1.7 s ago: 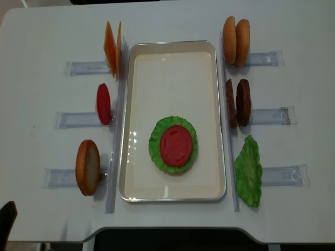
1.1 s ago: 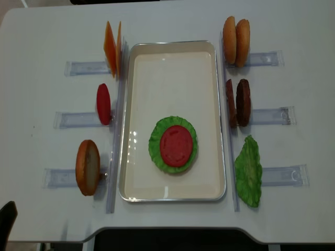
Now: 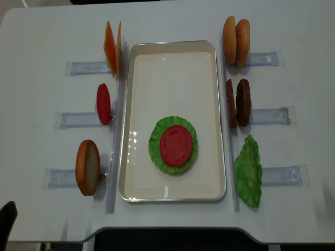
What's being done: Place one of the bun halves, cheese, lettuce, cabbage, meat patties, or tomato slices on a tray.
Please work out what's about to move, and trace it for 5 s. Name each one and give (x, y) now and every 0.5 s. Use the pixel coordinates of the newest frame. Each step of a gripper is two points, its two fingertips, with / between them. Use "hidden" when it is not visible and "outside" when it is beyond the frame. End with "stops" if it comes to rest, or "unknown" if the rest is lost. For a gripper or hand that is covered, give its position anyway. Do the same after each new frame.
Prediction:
right gripper: outside outside outside outside (311, 53)/(333, 52) (288, 62)/(310, 60) (257, 73)/(280, 71) (231, 82)/(255, 80) (223, 87)/(247, 84) (217, 90)/(242, 86) (217, 90)/(241, 87)

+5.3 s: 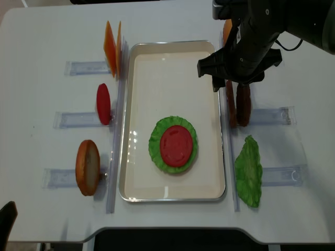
brown meat patty: (231, 104) (231, 104) (231, 104) (232, 104) (233, 104) (233, 103) (233, 103) (224, 104) (193, 114) (162, 128) (166, 127)
right gripper: (217, 90)/(241, 87) (217, 95)/(241, 92) (218, 99)/(241, 96) (222, 100)/(239, 98) (227, 101)/(237, 99) (230, 100)/(236, 99) (230, 98)/(236, 97) (222, 99)/(228, 98) (192, 108)/(199, 108) (163, 122)/(169, 123) (169, 121)/(174, 123)

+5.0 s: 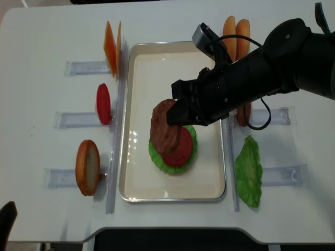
brown meat patty: (166, 127) (165, 137) (167, 141) (169, 138) (171, 137) (173, 137) (173, 138) (173, 139) (173, 140) (174, 142) (175, 143)
right gripper: (169, 121)/(174, 123) (168, 130)/(173, 133) (169, 134)/(174, 136) (171, 132)/(176, 134) (173, 131)/(178, 133) (174, 131)/(180, 133) (175, 131)/(180, 134) (175, 132)/(180, 135) (175, 133)/(181, 136) (173, 132)/(186, 137) (175, 127)/(196, 132)

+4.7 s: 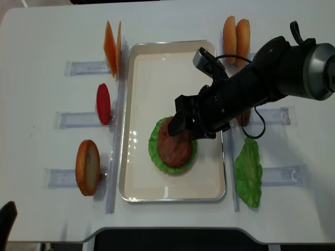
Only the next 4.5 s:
right gripper: (170, 132)/(191, 138) (179, 123)/(200, 128) (203, 99)/(228, 100) (247, 86)/(273, 84) (286, 83)/(304, 81) (325, 79)/(334, 78) outside outside outside outside

